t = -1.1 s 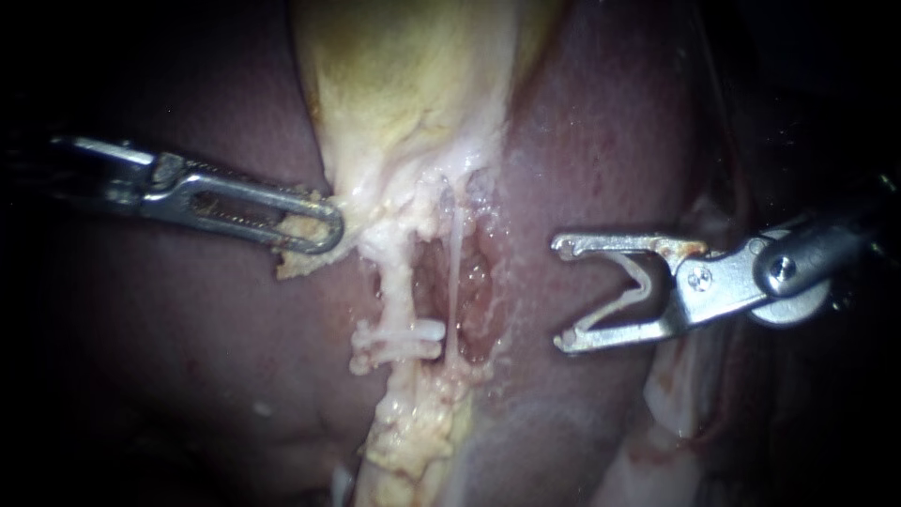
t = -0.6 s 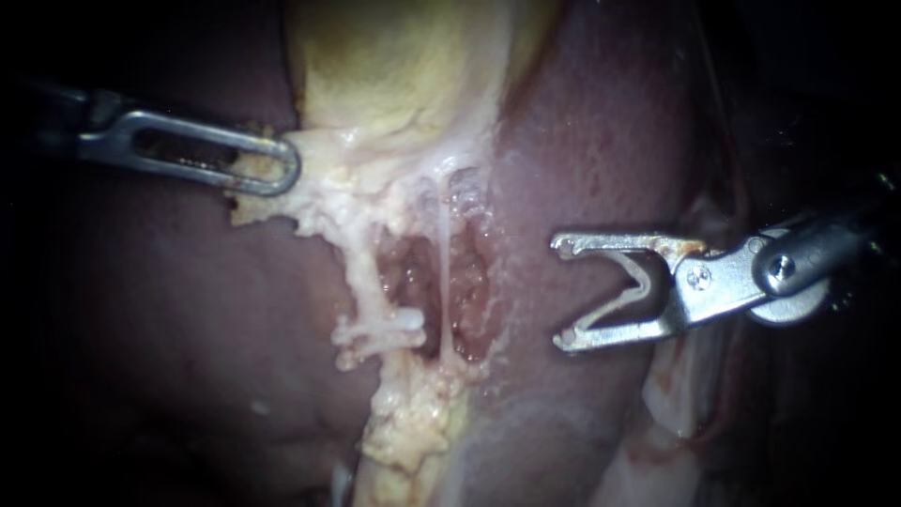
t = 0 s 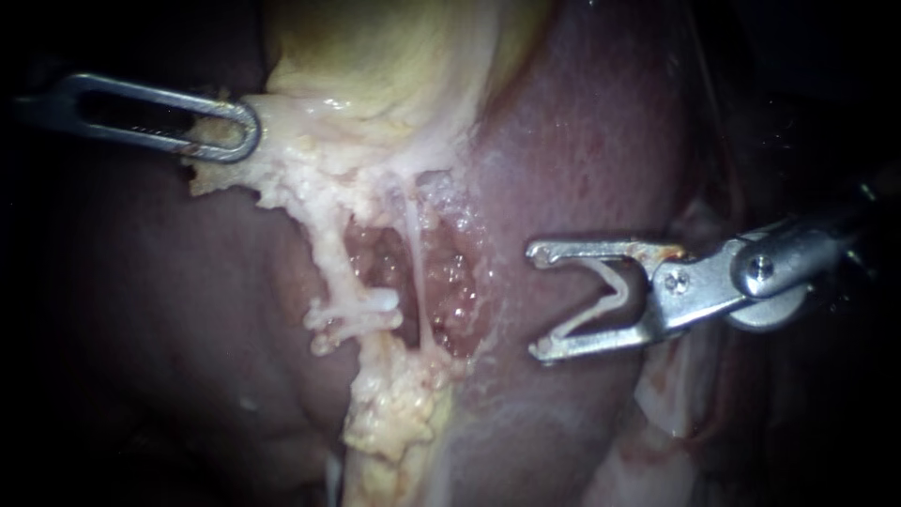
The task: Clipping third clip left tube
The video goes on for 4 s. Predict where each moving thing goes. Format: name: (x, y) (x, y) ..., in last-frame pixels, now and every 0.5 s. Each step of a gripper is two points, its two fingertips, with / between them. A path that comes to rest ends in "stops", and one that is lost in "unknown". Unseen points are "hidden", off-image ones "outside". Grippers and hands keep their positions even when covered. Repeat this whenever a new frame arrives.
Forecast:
white surgical clip: (586, 300) (484, 307) (448, 301) (424, 293) (380, 291) (345, 282) (341, 283) stops
right gripper: (529, 253)/(532, 352) (430, 265)/(429, 357) (396, 263)/(397, 347) (374, 259)/(376, 337) (331, 256)/(328, 341) (292, 247)/(291, 330) (286, 247)/(280, 324) (279, 263)/(274, 306) (278, 268)/(277, 292)

